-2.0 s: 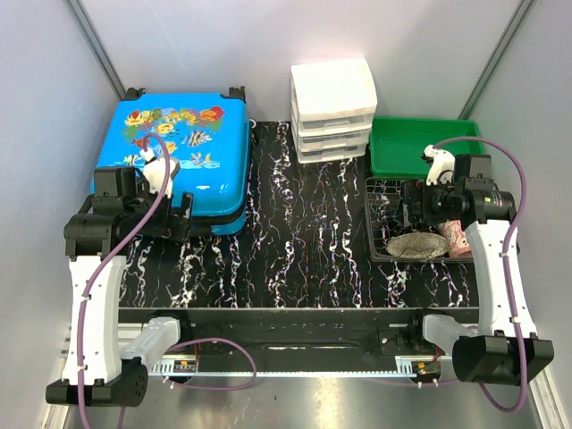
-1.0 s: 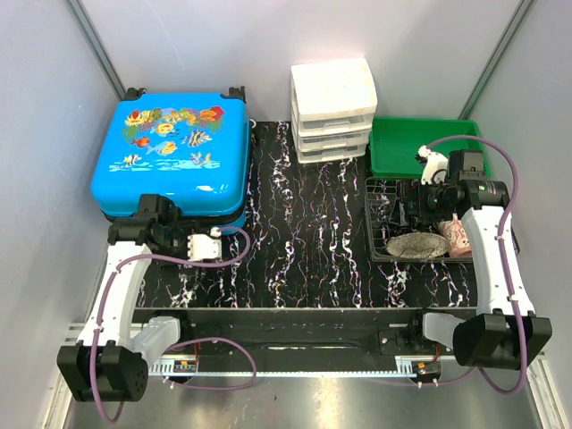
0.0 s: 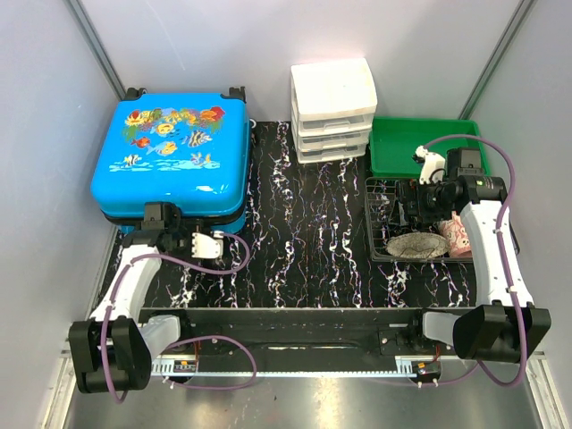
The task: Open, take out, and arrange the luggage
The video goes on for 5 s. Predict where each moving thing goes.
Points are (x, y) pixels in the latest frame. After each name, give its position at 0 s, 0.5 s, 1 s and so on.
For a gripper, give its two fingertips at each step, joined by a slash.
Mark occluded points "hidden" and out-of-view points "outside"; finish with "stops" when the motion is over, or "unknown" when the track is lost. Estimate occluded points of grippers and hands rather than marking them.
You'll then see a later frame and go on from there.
blue fish-print suitcase: (173, 163) (173, 163) (173, 163) (173, 163) (173, 163) (171, 172) (169, 186) stops
robot's left gripper: (185, 231)/(185, 254) (184, 236)/(184, 241) (184, 250)/(182, 268) (181, 232)/(181, 255) (186, 233)/(186, 254) (184, 256)/(183, 260) (181, 249)/(180, 281) (172, 186)/(192, 215) (112, 115)/(142, 113) (108, 133)/(134, 124) (118, 129)/(142, 129)
robot's right gripper: (391, 221)/(419, 218) (391, 221)/(419, 218) (391, 223)/(419, 220) (391, 225)/(418, 222) (390, 228)/(418, 225) (390, 230)/(417, 227) (388, 231)/(414, 227) (384, 223)/(410, 221) (370, 209)/(394, 203) (361, 206)/(383, 196) (345, 221)/(362, 205)

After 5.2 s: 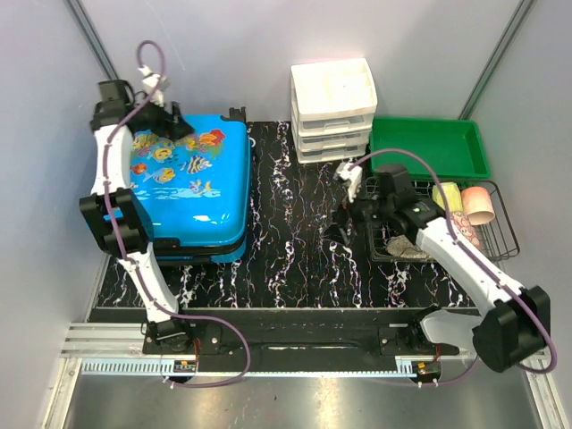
blue fish-print suitcase: (169, 186) (169, 186) (170, 186) (167, 186) (166, 188) (174, 196) (178, 201) stops
robot's left gripper: (174, 123)/(191, 131) (181, 120)/(199, 127) (222, 111)/(245, 117) (234, 114)/(250, 118) (253, 140)/(264, 148) (273, 176)/(287, 193) (191, 164)/(216, 171) (189, 188)/(212, 190) (193, 186)/(214, 188) (191, 187)/(211, 187) (190, 187)/(210, 185)
robot's right gripper: (321, 235)/(334, 214) (295, 235)/(307, 213) (305, 235)/(321, 213) (311, 237)/(327, 216) (313, 235)/(329, 214) (314, 232)/(332, 210) (284, 245)/(297, 224) (264, 244)/(272, 231) (257, 240)/(265, 227) (254, 236)/(259, 229) (260, 232)/(260, 232)

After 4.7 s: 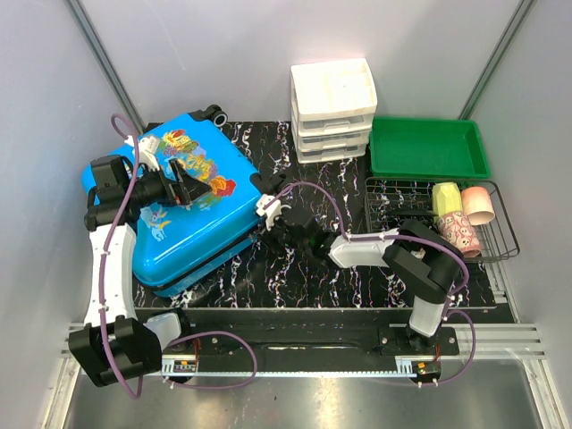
robot's left gripper: (191, 188)/(210, 186) (184, 182)/(205, 180) (171, 168)/(193, 166) (166, 163)/(188, 161) (164, 159)/(186, 157) (162, 156)/(184, 155) (159, 168)/(184, 169) (173, 195)/(195, 198) (180, 210)/(202, 214) (175, 206)/(196, 207) (164, 209)/(184, 204)
robot's right gripper: (256, 234)/(256, 234) (266, 229)/(266, 229) (279, 213)/(279, 213) (282, 198)/(282, 198) (276, 183)/(276, 183) (273, 175)/(277, 171) (293, 197)/(312, 174) (303, 194)/(307, 164) (302, 188)/(300, 158) (288, 169)/(284, 140) (283, 172)/(274, 144)

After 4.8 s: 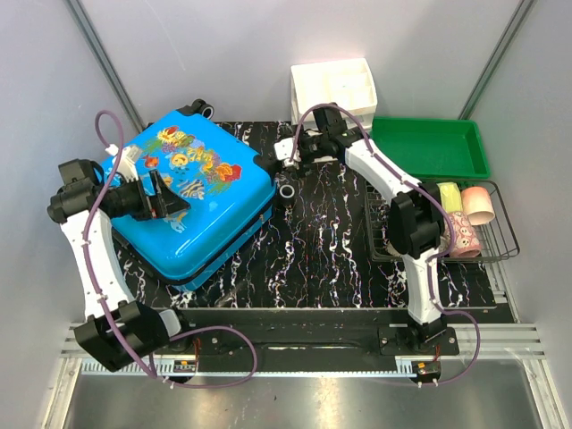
blue fish-print suitcase: (182, 193) (182, 193) (187, 201) (189, 205) (192, 202) stops
robot's left gripper: (168, 207)/(189, 204) (155, 211)/(174, 201) (140, 209)/(160, 194) (110, 214)/(132, 195) (117, 195)/(139, 181) (126, 167)/(148, 158) (145, 163)/(168, 162) (155, 172)/(177, 171) (155, 174)/(177, 173) stops
robot's right gripper: (285, 171)/(278, 142) (276, 166)/(271, 154) (286, 191)/(280, 176) (290, 227)/(286, 210) (285, 242)/(284, 226) (283, 252)/(285, 223) (302, 220)/(309, 202) (281, 244)/(284, 229) (275, 251)/(277, 239) (269, 249)/(270, 245) (269, 243)/(269, 243)

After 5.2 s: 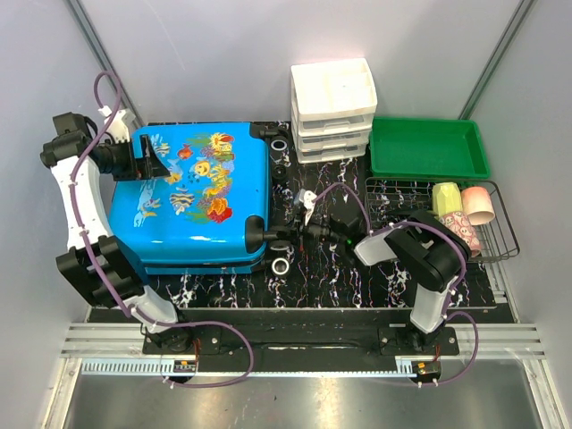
blue fish-print suitcase: (192, 198) (192, 198) (192, 197) (189, 192) (185, 189) (185, 189) (185, 189) (186, 189) (189, 186) (189, 183) (189, 181)
robot's left gripper: (146, 175)/(168, 174) (139, 166)/(162, 164) (119, 183)/(142, 174) (130, 145)/(153, 144) (157, 171)/(181, 178) (151, 162)/(174, 171) (148, 158)/(172, 168) (147, 153)/(170, 163) (148, 152)/(171, 161) (147, 145)/(171, 154) (169, 146)/(191, 161)
robot's right gripper: (274, 234)/(274, 234) (271, 214)/(271, 214) (268, 216)/(268, 216) (248, 229)/(248, 229) (244, 232)/(244, 232) (275, 193)/(275, 193) (284, 175)/(284, 175) (281, 167)/(281, 167) (280, 156)/(280, 156) (276, 143)/(276, 143) (276, 146)/(276, 146)

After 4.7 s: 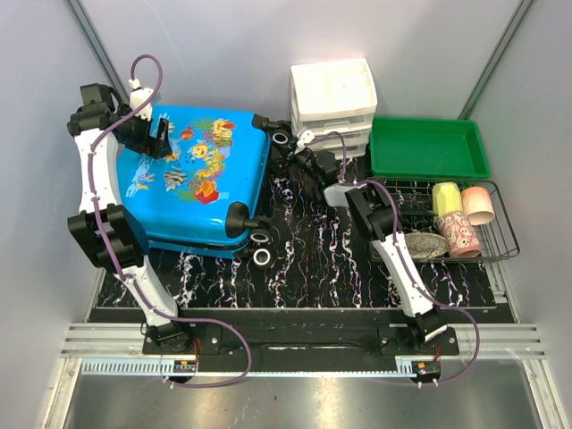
blue fish-print suitcase: (189, 181) (189, 181) (188, 181) (183, 182) (177, 185) (177, 185) (177, 185) (196, 183) (211, 181) stops
robot's left gripper: (147, 144)/(171, 154) (258, 172)/(268, 197) (268, 193)/(275, 216) (250, 229)/(251, 254) (211, 225)/(223, 256) (148, 212)/(180, 212) (132, 235)/(161, 222) (137, 220)/(158, 206) (137, 190)/(158, 182) (131, 197)/(158, 195) (135, 200)/(160, 196)
robot's right gripper: (274, 140)/(274, 140) (276, 146)/(276, 146) (283, 158)/(285, 156) (305, 164)/(319, 148) (297, 154)/(309, 142) (265, 182)/(279, 167) (270, 185)/(278, 174) (278, 202)/(288, 192) (276, 247)/(288, 226) (304, 225)/(310, 215) (295, 225)/(304, 215)

